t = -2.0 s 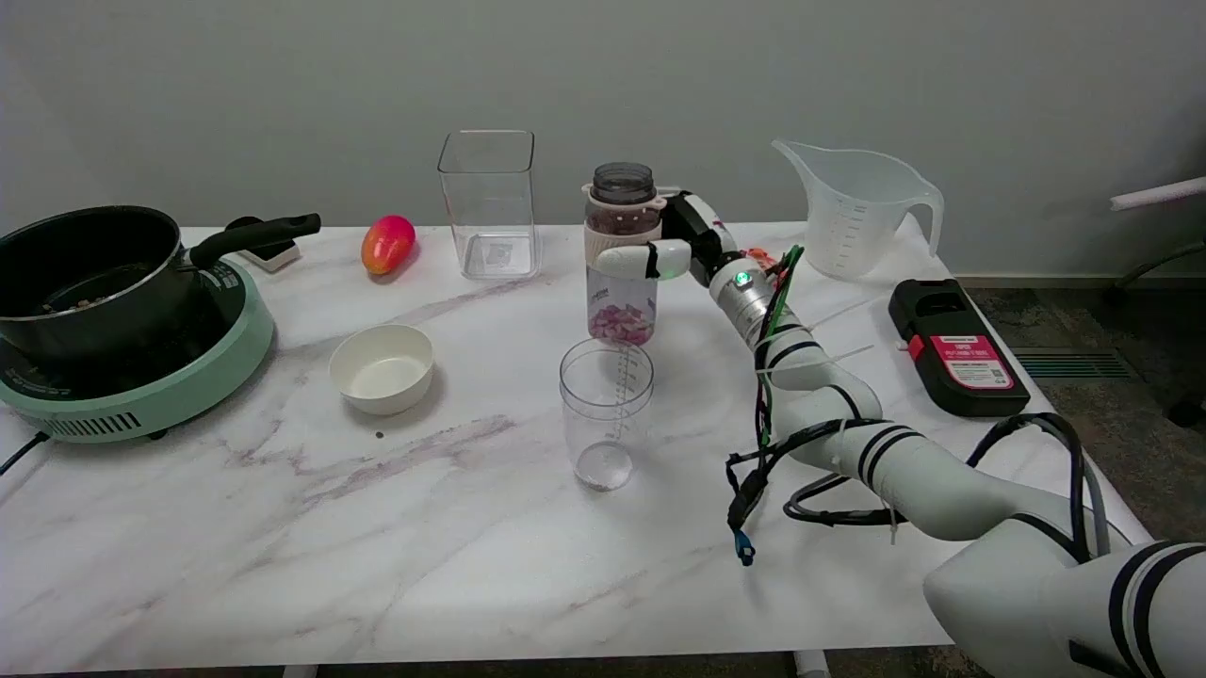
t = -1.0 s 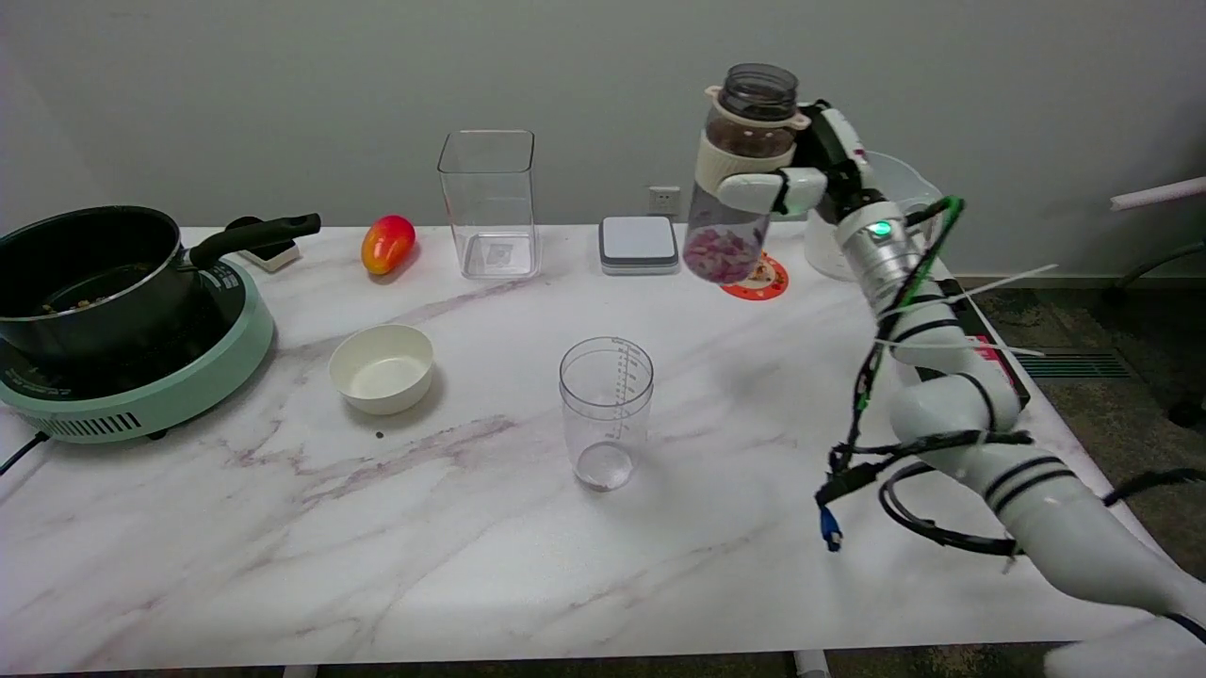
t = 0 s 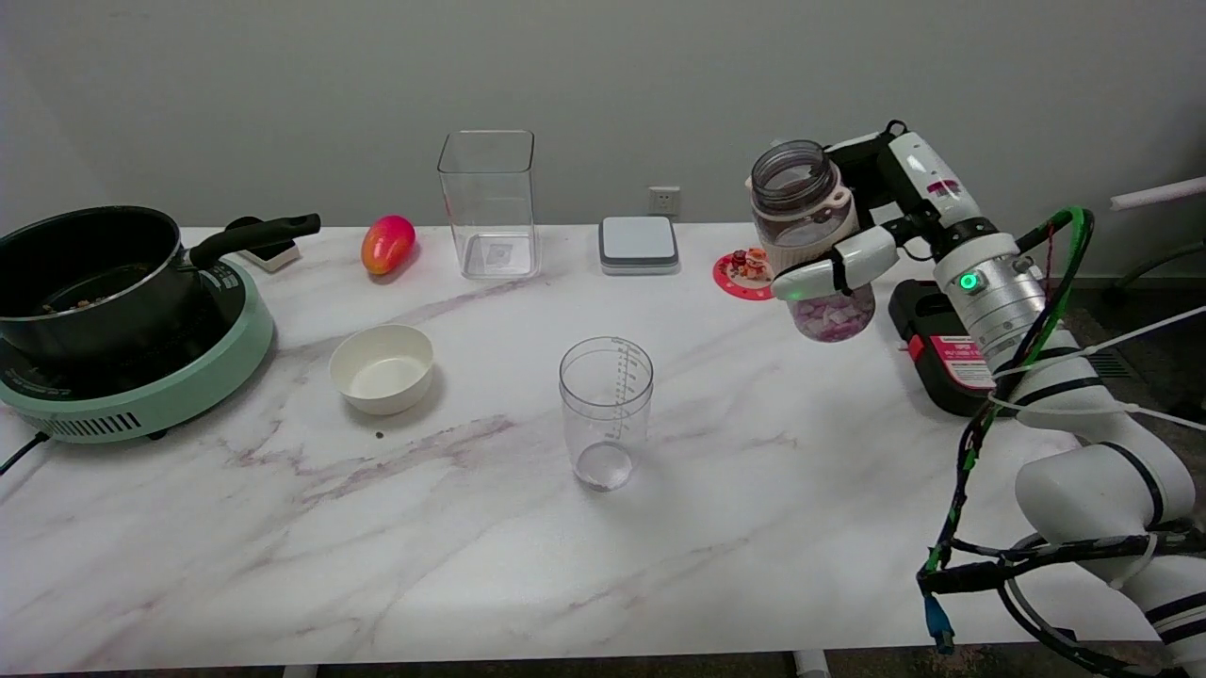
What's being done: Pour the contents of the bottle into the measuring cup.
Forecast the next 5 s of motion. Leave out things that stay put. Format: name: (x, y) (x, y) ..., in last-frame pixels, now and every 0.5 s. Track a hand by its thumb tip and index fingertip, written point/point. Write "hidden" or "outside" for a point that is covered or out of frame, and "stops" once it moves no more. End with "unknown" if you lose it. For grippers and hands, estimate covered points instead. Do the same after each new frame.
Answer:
clear bottle with beige sleeve: (812, 241) (797, 240) (782, 238) (761, 252) (745, 262) (725, 275) (707, 282) (701, 280) (700, 276) stops
pink and white candy pieces: (829, 311) (828, 298) (826, 286) (816, 284) hidden hidden hidden hidden hidden hidden hidden
white five-fingered robot hand: (774, 288)/(778, 177) (763, 298)/(766, 176) (751, 309)/(755, 175) (737, 330)/(726, 194) (731, 340)/(700, 209) (717, 354)/(675, 225) (702, 362)/(657, 235) (698, 361)/(649, 238) (700, 357)/(644, 240) (701, 352)/(639, 241) (701, 347)/(632, 244)

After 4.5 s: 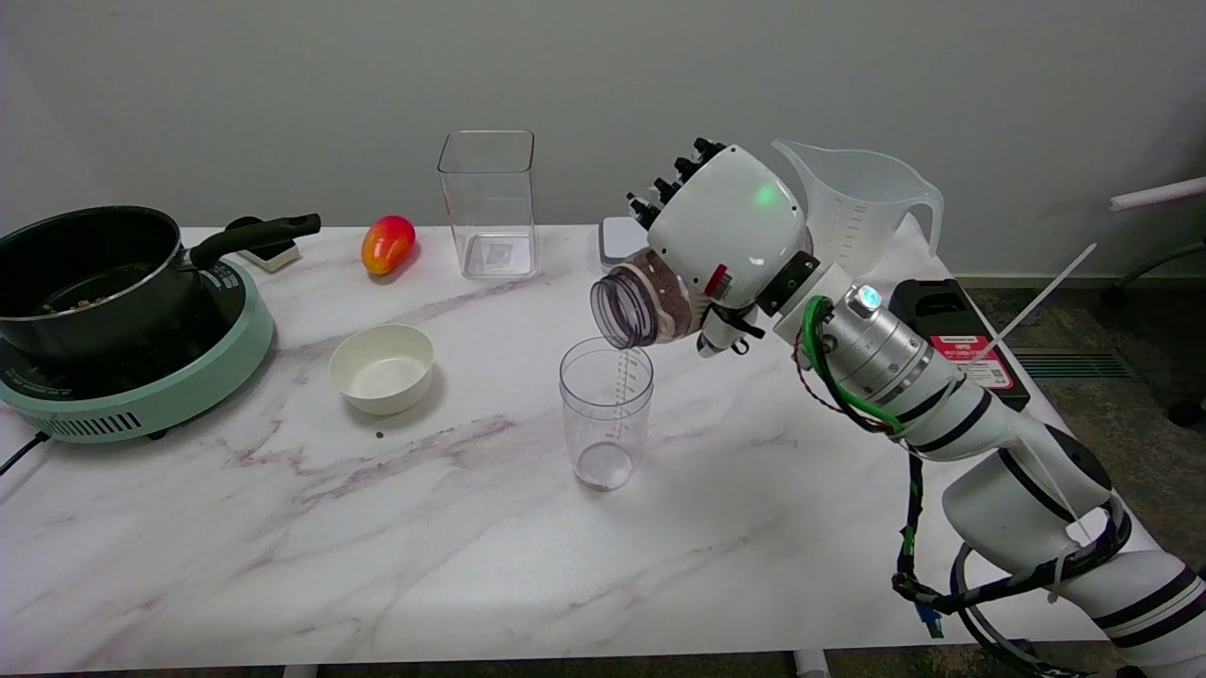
clear bottle with beige sleeve: (699, 271) (699, 268) (699, 266) (699, 264) (699, 262) (699, 260) (702, 261) (712, 260) (714, 249) (708, 242) (695, 228)
pink and white candy pieces: hidden hidden hidden hidden hidden (661, 309) (658, 315) (661, 316) (657, 313) (636, 320) (599, 431)
white five-fingered robot hand: (701, 352)/(639, 241) (701, 347)/(632, 244) (701, 343)/(626, 247) (702, 340)/(623, 249) (702, 338)/(621, 250) (703, 335)/(618, 252) (708, 335)/(618, 259) (715, 331)/(623, 261) (716, 324)/(622, 256) (710, 321)/(611, 257) (693, 313)/(592, 252)

